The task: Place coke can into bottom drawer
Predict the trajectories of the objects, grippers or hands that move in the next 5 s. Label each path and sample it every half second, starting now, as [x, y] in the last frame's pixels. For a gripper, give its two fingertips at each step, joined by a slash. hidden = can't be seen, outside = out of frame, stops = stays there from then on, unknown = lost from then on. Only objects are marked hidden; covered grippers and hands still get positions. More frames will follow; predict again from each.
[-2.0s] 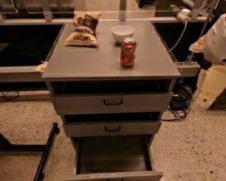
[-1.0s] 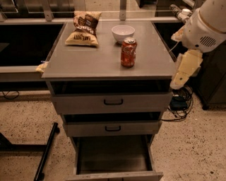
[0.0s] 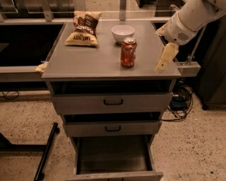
red coke can: [128, 53] [128, 53] [128, 53] [128, 53] [128, 53] [128, 53] [127, 54] [127, 54] [130, 52] [134, 49] [135, 48]
robot gripper: [157, 72]/[156, 32] [147, 67]/[148, 30] [138, 65]/[139, 30] [130, 64]/[131, 32] [125, 65]/[125, 34] [123, 64]/[124, 36] [121, 60]/[121, 41] [120, 59]/[121, 42] [124, 56]/[125, 39] [127, 55]/[128, 35] [126, 56]/[126, 32]

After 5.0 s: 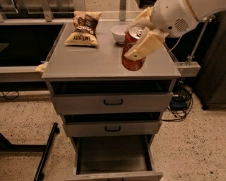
red coke can: [135, 48] [135, 57] [136, 84] [135, 114] [133, 131] [136, 135] [139, 141] [139, 145] [140, 147] [140, 151] [140, 151]
robot gripper: [126, 56]/[126, 32] [127, 65]/[127, 42] [129, 91]/[130, 69] [129, 121]/[129, 102] [129, 137]/[128, 120] [131, 141]/[130, 124] [135, 147]/[133, 132] [136, 150]/[134, 136] [137, 153]/[135, 139] [137, 157]/[135, 143] [138, 158]/[136, 145]

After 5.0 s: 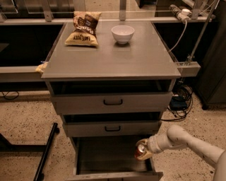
red coke can: [140, 151] [138, 152] [136, 153] [135, 153] [133, 153] [133, 153] [132, 153] [133, 155] [134, 157] stops
robot gripper: [138, 158]/[136, 145] [136, 159]/[133, 146] [135, 160]/[132, 147] [133, 160]/[131, 147] [131, 159]/[129, 146] [131, 160]/[129, 147] [131, 161]/[129, 148] [131, 162]/[129, 149] [133, 164]/[130, 151] stops

